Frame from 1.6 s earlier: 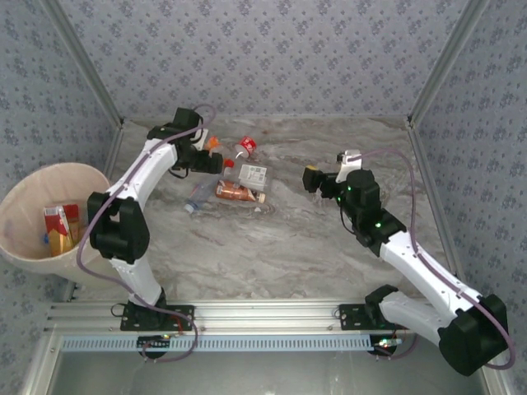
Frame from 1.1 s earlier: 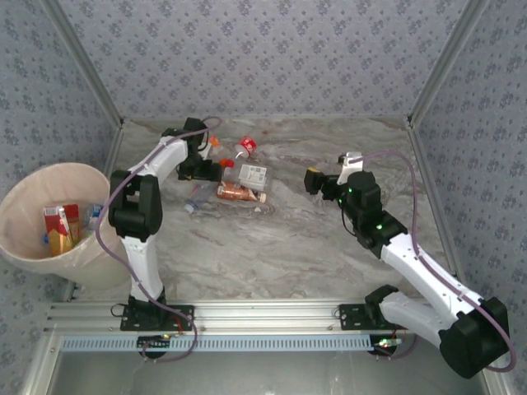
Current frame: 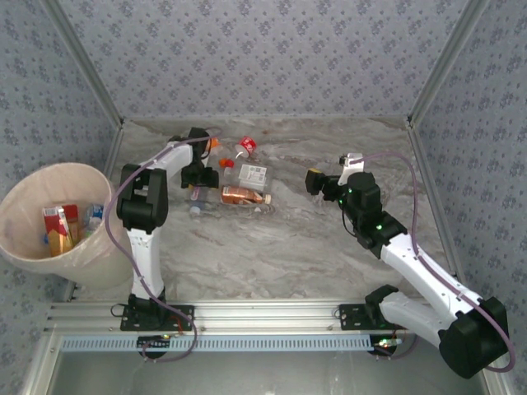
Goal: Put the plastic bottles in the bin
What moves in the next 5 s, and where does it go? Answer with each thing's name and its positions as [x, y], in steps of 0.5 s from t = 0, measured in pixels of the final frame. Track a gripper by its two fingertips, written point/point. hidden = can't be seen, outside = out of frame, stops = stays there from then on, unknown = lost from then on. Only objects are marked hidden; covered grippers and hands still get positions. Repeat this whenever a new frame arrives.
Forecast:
clear bottle with blue label and white cap: [198, 189] [176, 171] [154, 152] [132, 133] hidden hidden [82, 210] hidden [79, 209] stops
robot's left gripper: [193, 185]/[211, 184] [194, 177]/[206, 177] [174, 135]/[188, 133] [116, 118]/[133, 113] [31, 162]/[48, 148] [36, 194]/[51, 175] [43, 193]/[64, 164] [93, 159]/[123, 136] [161, 152]/[188, 133] [195, 186]/[212, 162] [214, 197]/[229, 174]
robot's right gripper: [312, 168]/[342, 168] [312, 168]/[342, 168] [312, 167]/[342, 166] [309, 167]/[339, 166] [307, 167]/[337, 167] [307, 167]/[336, 167] [306, 168]/[335, 167] [295, 170]/[323, 168] [281, 179]/[307, 172] [268, 190]/[290, 185] [253, 196]/[272, 192]

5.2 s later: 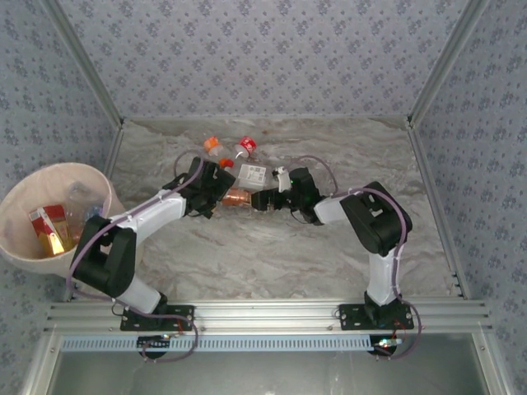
brown coffee bottle: [245, 197] [236, 199] [235, 202] [238, 205] [234, 197] [219, 174] [179, 151] [111, 137] hidden hidden hidden
robot's left gripper: [214, 202]/[229, 178] [217, 204]/[230, 181] [221, 207]/[235, 189] [228, 201]/[240, 191] [223, 185]/[236, 178] [205, 160]/[219, 154] [163, 129]/[179, 122] [76, 136]/[93, 123] [10, 182]/[25, 163] outside [1, 209]/[20, 191]
robot's right gripper: [250, 196]/[268, 191] [239, 212]/[254, 203] [242, 203]/[258, 192] [251, 196]/[271, 184] [258, 188]/[280, 176] [262, 183]/[286, 171] [263, 182]/[287, 170] [263, 183]/[287, 171] [259, 180]/[283, 169] [254, 179]/[277, 166] [250, 180]/[273, 167]

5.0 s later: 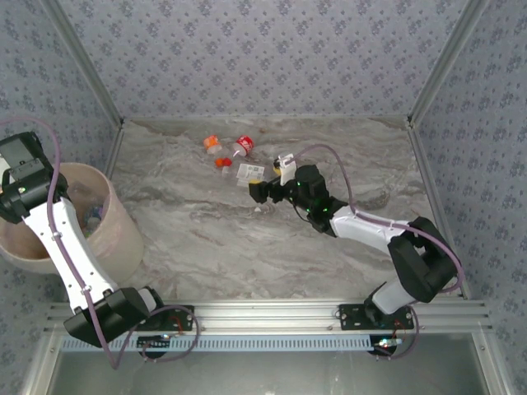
brown coffee bottle: hidden [54, 243] [68, 239] stops
clear square bottle with white label: [248, 174] [248, 174] [248, 174] [248, 174] [248, 175] [249, 177] [253, 179] [258, 184] [262, 184] [260, 181] [252, 174]
robot's left gripper: [1, 209]/[20, 191] [2, 209]/[36, 180] [51, 168]/[84, 141] [133, 143]/[158, 126] [140, 145]/[165, 129] [140, 146]/[165, 131] [147, 147]/[171, 131] [215, 163]/[237, 154] [248, 173]/[267, 168] [254, 171]/[265, 169] [246, 163]/[257, 160]
robot's right gripper: [250, 180]/[273, 167] [245, 182]/[268, 168] [245, 179]/[268, 163] [254, 178]/[269, 157] [255, 180]/[264, 160] [251, 191]/[261, 171] [259, 195]/[271, 178] [259, 205]/[277, 190] [256, 202]/[275, 189] [252, 199]/[271, 186] [258, 202]/[277, 180]

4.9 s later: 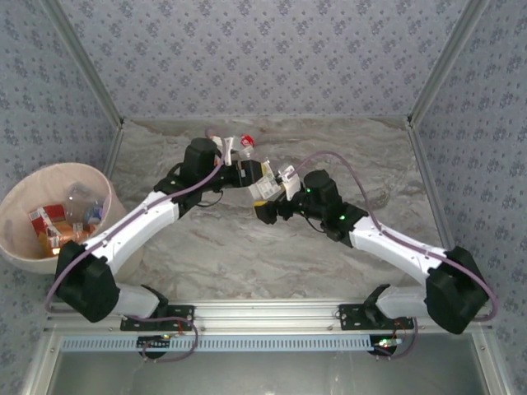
clear square bottle with white label: [260, 179] [220, 156] [153, 151] [96, 163] [79, 181] [76, 207] [77, 212] stops
robot's left gripper: [251, 166]/[262, 164] [209, 150]/[224, 147] [133, 139]/[152, 133] [51, 171]/[71, 155] [27, 195]/[37, 174] [41, 208]/[50, 178] [45, 198]/[57, 162] [122, 157]/[148, 135] [182, 138]/[211, 127] [193, 137]/[217, 126] [199, 146]/[220, 136]
robot's right gripper: [253, 203]/[273, 182] [293, 181]/[322, 173] [299, 178]/[328, 176] [294, 176]/[322, 174] [294, 176]/[322, 174] [296, 176]/[325, 173] [296, 176]/[325, 173] [299, 173]/[326, 174] [309, 173]/[337, 176] [320, 179]/[349, 183] [323, 179]/[352, 183]

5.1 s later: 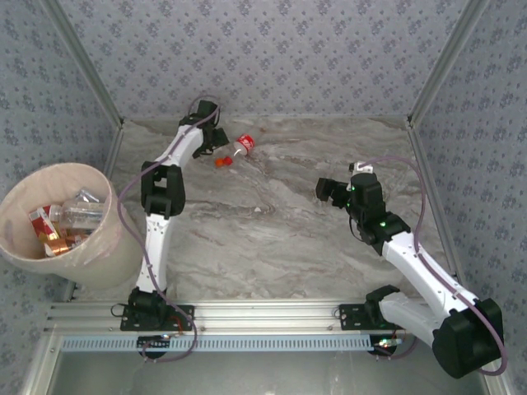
bottle with orange label and cap: [214, 148] [212, 149] [211, 150] [209, 150] hidden hidden hidden hidden hidden [49, 235] [49, 235]
robot's left gripper: [200, 149]/[219, 139] [204, 147]/[217, 142] [199, 147]/[211, 142] [204, 140]/[217, 135] [175, 133]/[190, 128] [85, 144]/[104, 136] [32, 187]/[53, 174] [3, 230]/[22, 215] [5, 229]/[36, 202] [32, 197]/[63, 167] [98, 155]/[128, 134]
robot's right gripper: [323, 179]/[352, 183] [324, 180]/[353, 185] [326, 180]/[354, 184] [312, 177]/[339, 177] [303, 175]/[328, 171] [298, 176]/[322, 171] [293, 169]/[318, 163] [286, 166]/[311, 157] [283, 167]/[308, 158] [286, 167]/[312, 159] [294, 166]/[322, 163]

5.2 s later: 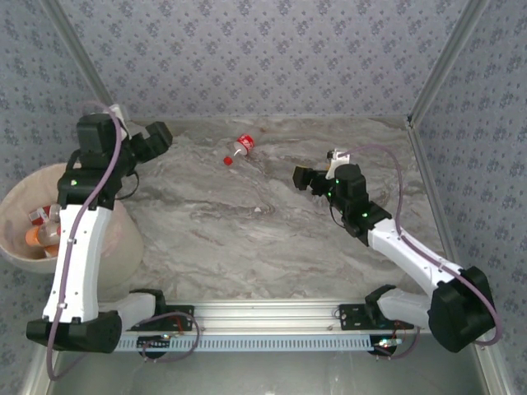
cola bottle with red label and cap: [245, 143] [245, 143] [245, 143] [245, 143] [245, 143] [244, 143] [240, 148] [232, 160] [226, 170] [208, 155] [179, 132]
robot's left gripper: [130, 144]/[159, 127] [172, 145]/[196, 132] [210, 139]/[236, 136] [221, 131]/[246, 133] [229, 132]/[253, 137] [235, 142]/[252, 144] [233, 147]/[248, 148] [224, 163]/[239, 163] [217, 175]/[232, 174] [201, 151]/[219, 150] [145, 135]/[167, 130]
robot's right gripper: [299, 166]/[326, 166] [285, 154]/[310, 162] [291, 158]/[317, 167] [305, 163]/[332, 171] [307, 163]/[334, 172] [310, 166]/[337, 175] [313, 168]/[340, 176] [313, 171]/[340, 179] [313, 170]/[340, 180] [312, 172]/[338, 180] [313, 168]/[338, 175]

